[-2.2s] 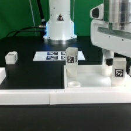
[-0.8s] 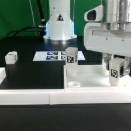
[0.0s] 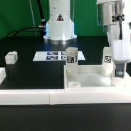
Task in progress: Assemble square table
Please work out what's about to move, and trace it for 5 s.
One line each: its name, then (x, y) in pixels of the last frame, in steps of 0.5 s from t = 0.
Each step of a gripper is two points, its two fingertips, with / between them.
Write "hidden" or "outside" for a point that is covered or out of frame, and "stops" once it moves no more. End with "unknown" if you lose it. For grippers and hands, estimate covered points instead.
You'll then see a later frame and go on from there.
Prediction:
gripper: (119, 71)/(120, 74) (115, 70)/(129, 74) (110, 70)/outside (112, 73)/outside (117, 73)/(119, 74) (117, 74)/(117, 74) (107, 71)/(124, 69) (104, 71)/(130, 67) (110, 72)/outside (117, 72)/outside (115, 71)/(127, 71)

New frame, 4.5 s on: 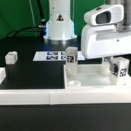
gripper: (117, 72)/outside (115, 71)/(127, 71) (111, 70)/(121, 73) (111, 69)/(117, 74) (114, 68)/(113, 73) (116, 70)/(113, 74) (116, 69)/(112, 76) (111, 64)/(126, 72) (110, 65)/outside (102, 65)/(129, 66) (104, 69)/outside

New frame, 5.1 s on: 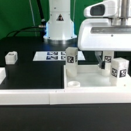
white table leg: (119, 72) (118, 72) (114, 71) (106, 72) (112, 71) stops
white square tabletop: (96, 79) (95, 79) (92, 77) (85, 76) (90, 77) stops
white table leg: (72, 62) (72, 62) (72, 59) (72, 58) (70, 60) stops
gripper: (105, 68)/outside (110, 69)/(126, 69) (107, 69)/(119, 70) (100, 69)/(110, 72) (98, 68)/(114, 73) (96, 67)/(116, 74) (96, 67)/(116, 74) (84, 42)/(108, 43) (79, 42)/(105, 42) (54, 38)/(78, 37) (28, 41)/(49, 41)

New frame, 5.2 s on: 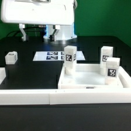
white table leg: (11, 58) (11, 58) (11, 58) (11, 58) (11, 58) (11, 58) (11, 58) (13, 58) (13, 58) (13, 58) (13, 50)
gripper: (28, 41)/(50, 41) (13, 47)/(33, 46) (6, 49)/(26, 48) outside/(9, 48) outside/(9, 51) outside/(15, 54) (3, 56)/(20, 57) (8, 56)/(15, 57) (8, 56)/(15, 57) (8, 56)/(15, 57) (7, 52)/(14, 52)

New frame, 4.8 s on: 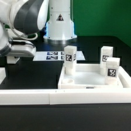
white table leg: (13, 57) (12, 39) (6, 45) (16, 41) (26, 38) (36, 40) (50, 43) (57, 53) (63, 60) (66, 64) (68, 67)
gripper: (8, 56)/(15, 56) (7, 37)/(15, 37) (2, 41)/(10, 41) (19, 30)/(29, 30) (20, 29)/(30, 30) (40, 29)/(51, 30) (45, 29)/(56, 30) (56, 43)/(68, 44) (62, 48)/(74, 49) (66, 52)/(77, 53) (65, 56)/(76, 57)

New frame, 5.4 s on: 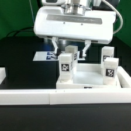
white table leg: (111, 71) (111, 71) (111, 71) (111, 71) (111, 71) (111, 71) (110, 72) (108, 72) (107, 72) (109, 68) (110, 66)
white table leg: (66, 68) (67, 67) (67, 67) (67, 67) (67, 67) (67, 67) (66, 67) (65, 67) (64, 67) (70, 69) (73, 71)
white square tabletop: (89, 77) (89, 77) (89, 77) (89, 77) (89, 77) (89, 77) (89, 77) (87, 77) (87, 77) (84, 77) (83, 77)
white table leg: (71, 60) (71, 60) (71, 60) (71, 60) (71, 60) (71, 60) (71, 59) (71, 59) (71, 59) (62, 61) (57, 62)
white table leg: (107, 61) (107, 61) (107, 61) (107, 61) (107, 61) (107, 61) (107, 61) (107, 61) (107, 61) (96, 59) (89, 58)
gripper: (60, 55)/(80, 58) (57, 55)/(82, 58) (57, 55)/(82, 58) (44, 43)/(70, 43) (45, 50)/(71, 50) (50, 51)/(74, 50) (51, 59)/(75, 59) (57, 59)/(68, 59) (59, 59)/(68, 61) (67, 61)/(70, 64) (74, 62)/(72, 66)

